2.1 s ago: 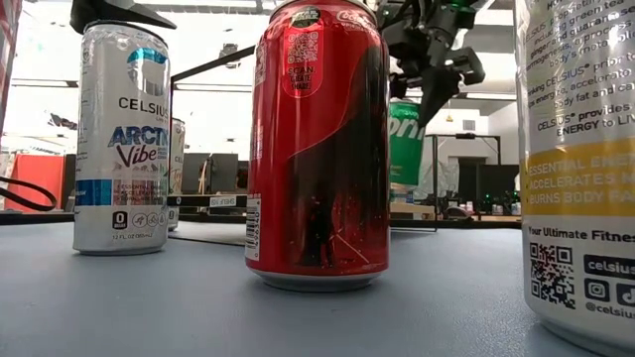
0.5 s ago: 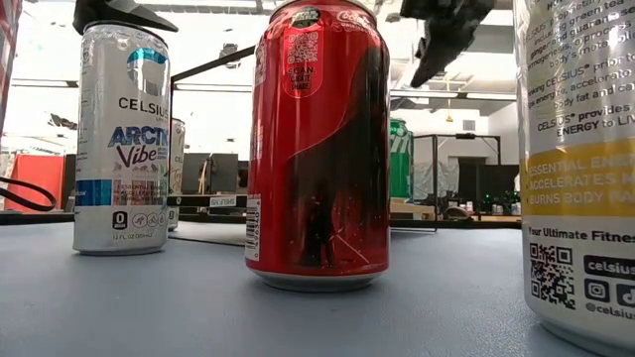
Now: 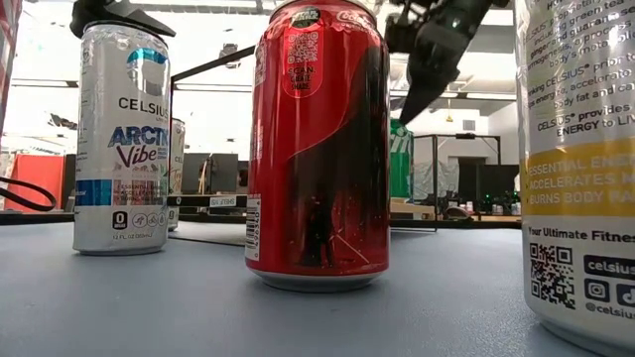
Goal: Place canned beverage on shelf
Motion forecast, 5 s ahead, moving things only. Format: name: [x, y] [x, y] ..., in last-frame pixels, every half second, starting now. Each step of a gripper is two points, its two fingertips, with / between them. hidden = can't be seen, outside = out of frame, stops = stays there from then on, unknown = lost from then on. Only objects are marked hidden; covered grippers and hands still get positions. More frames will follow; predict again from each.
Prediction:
robot's left gripper: [180, 21]/outside [179, 23]/outside [177, 26]/outside [177, 27]/outside [177, 27]/outside [175, 31]/outside [174, 32]/outside [174, 32]/outside stops
robot's right gripper: [401, 122]/[401, 122] [411, 131]/[411, 131] [390, 100]/[390, 100] [405, 119]/[405, 119] [382, 98]/[382, 98] [388, 118]/[388, 118] [407, 123]/[407, 123] [358, 85]/[358, 85] [360, 120]/[360, 120] [390, 130]/[390, 130] [415, 137]/[415, 137]

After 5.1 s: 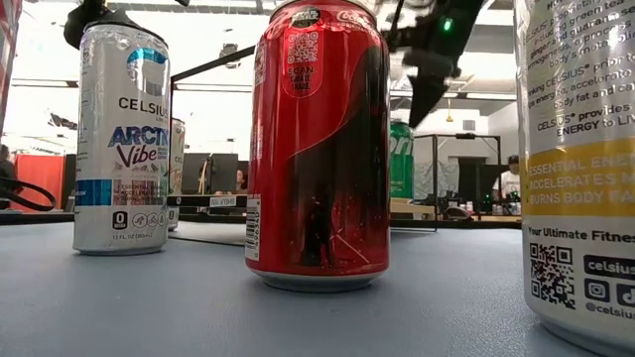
robot's left gripper: [172, 36]/outside [172, 36]/outside [171, 37]/outside [170, 39]/outside [169, 41]/outside [167, 44]/outside [161, 51]/[178, 8] [158, 54]/[173, 11] [156, 56]/[170, 13] stops
robot's right gripper: [412, 128]/[412, 128] [406, 90]/[407, 92] [391, 91]/[417, 109] [379, 68]/[402, 89] [355, 29]/[375, 55] [380, 69]/[398, 76] [389, 89]/[413, 92] [377, 95]/[406, 101] [372, 114]/[403, 119] [376, 117]/[405, 122] [374, 128]/[401, 133]

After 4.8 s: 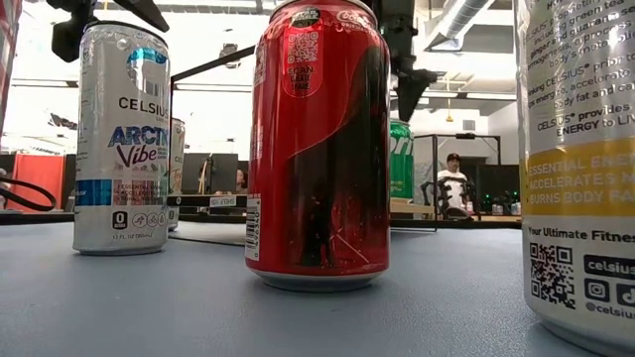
robot's right gripper: [378, 125]/[405, 128] [376, 129]/[402, 133] [385, 130]/[404, 133] [397, 129]/[407, 130] [398, 130]/[401, 130] [397, 129]/[396, 129] [398, 128]/[395, 130] [400, 130]/[397, 129] [405, 78]/[409, 82] [421, 122]/[421, 122] [411, 128]/[411, 128]

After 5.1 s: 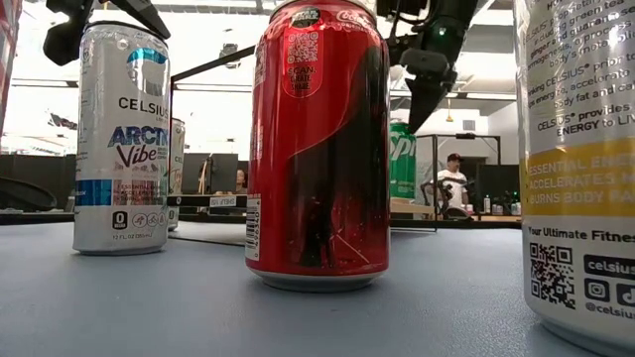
robot's left gripper: [151, 64]/[171, 25] [151, 64]/[171, 25] [157, 66]/[179, 26] [164, 73]/[190, 36] [165, 73]/[190, 37] [165, 74]/[190, 39] stops
robot's right gripper: [410, 132]/[410, 132] [420, 121]/[420, 121] [374, 55]/[374, 55] [409, 120]/[409, 120] [409, 116]/[409, 116] [377, 101]/[377, 101] [405, 119]/[405, 119] [399, 111]/[399, 111] [408, 120]/[408, 120] [403, 110]/[403, 110] [410, 126]/[410, 126]

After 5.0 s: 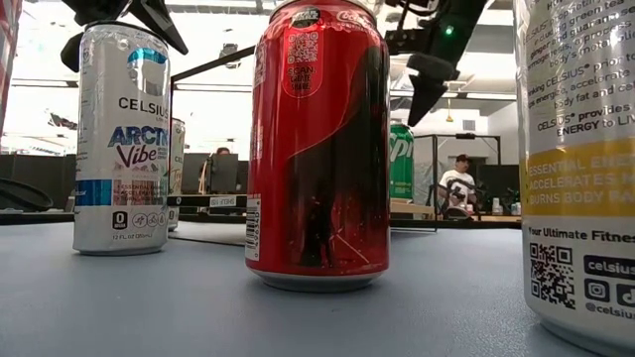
robot's left gripper: [164, 75]/[189, 43] [162, 76]/[188, 45] [162, 76]/[188, 45] [160, 78]/[186, 48] [160, 77]/[186, 48] [161, 78]/[187, 49] [163, 91]/[191, 64] stops
robot's right gripper: [410, 126]/[410, 126] [390, 103]/[390, 103] [373, 129]/[373, 129] [397, 136]/[397, 136] [407, 133]/[407, 133] [376, 119]/[376, 119] [393, 127]/[393, 127] [394, 122]/[394, 122] [383, 130]/[383, 130] [400, 135]/[400, 135] [414, 137]/[414, 137]

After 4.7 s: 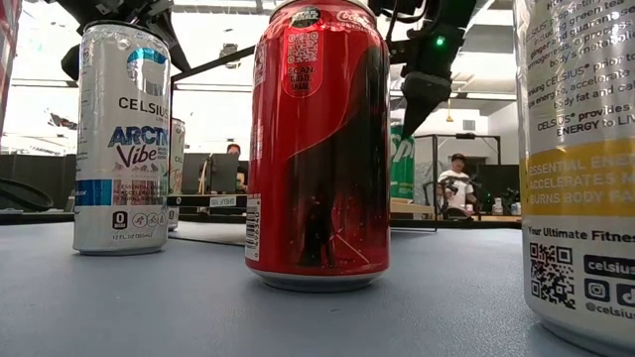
robot's left gripper: [164, 89]/[192, 62] [164, 90]/[192, 62] [165, 89]/[193, 61] [166, 88]/[193, 61] [165, 88]/[194, 61] [165, 88]/[193, 62] [165, 88]/[193, 62] [172, 67]/[181, 16] [150, 2]/outside outside outside
robot's right gripper: [405, 136]/[405, 136] [419, 134]/[419, 134] [416, 126]/[416, 126] [396, 117]/[396, 117] [380, 123]/[380, 123] [401, 131]/[401, 131] [414, 132]/[414, 132] [424, 79]/[424, 79] [461, 55]/[459, 63] [501, 24]/[488, 50] [509, 8]/[491, 50]

